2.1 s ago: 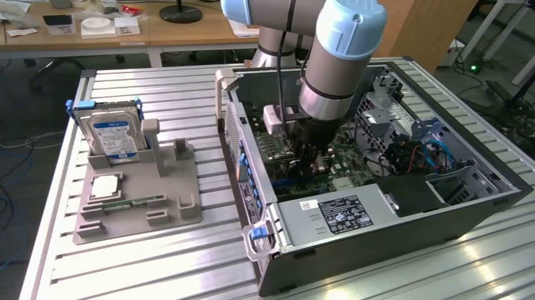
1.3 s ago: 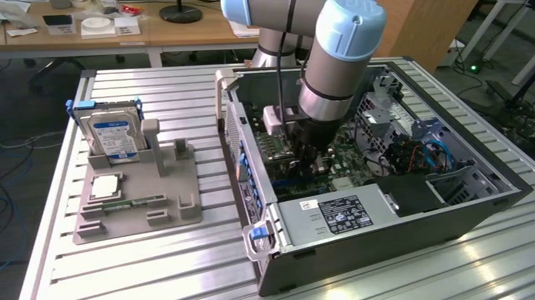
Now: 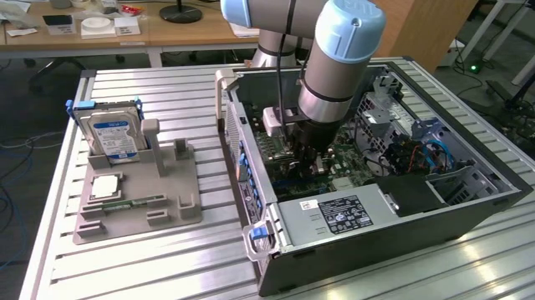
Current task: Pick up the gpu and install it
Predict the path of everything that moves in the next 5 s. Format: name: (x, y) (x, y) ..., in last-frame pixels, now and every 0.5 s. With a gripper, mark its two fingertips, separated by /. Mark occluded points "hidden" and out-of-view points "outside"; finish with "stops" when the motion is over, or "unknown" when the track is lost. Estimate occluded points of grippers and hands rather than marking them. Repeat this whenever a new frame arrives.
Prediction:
gripper: (297, 171)/(300, 179) (297, 171)/(300, 179) (297, 171)/(300, 179) (295, 172)/(298, 179) (295, 172)/(298, 179) (295, 173)/(298, 181) (295, 173)/(297, 181) (295, 173)/(297, 181) (294, 171)/(298, 181) (296, 165)/(300, 175) (299, 157)/(303, 168)

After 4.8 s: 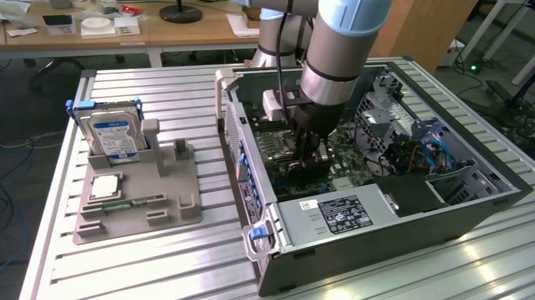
gripper: (298, 160)/(302, 171) (299, 155)/(304, 166) (300, 157)/(303, 163) (302, 160)/(302, 160) (302, 160)/(302, 160) (302, 160)/(302, 160) (302, 160)/(302, 160) (296, 161)/(296, 161) (294, 159)/(294, 159) (293, 155)/(293, 155) (286, 156)/(286, 156)

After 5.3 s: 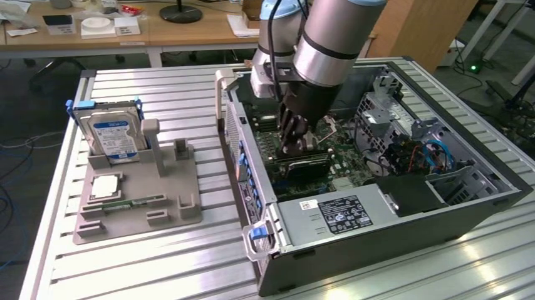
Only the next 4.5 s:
gripper: (281, 157)/(281, 157) (274, 156)/(274, 157) (271, 157)/(271, 157) (270, 155)/(270, 155) (265, 155)/(265, 156) (262, 157)/(262, 157) (264, 158)/(264, 158) (268, 158)/(268, 158) (276, 157)/(276, 157) (284, 156)/(284, 156)

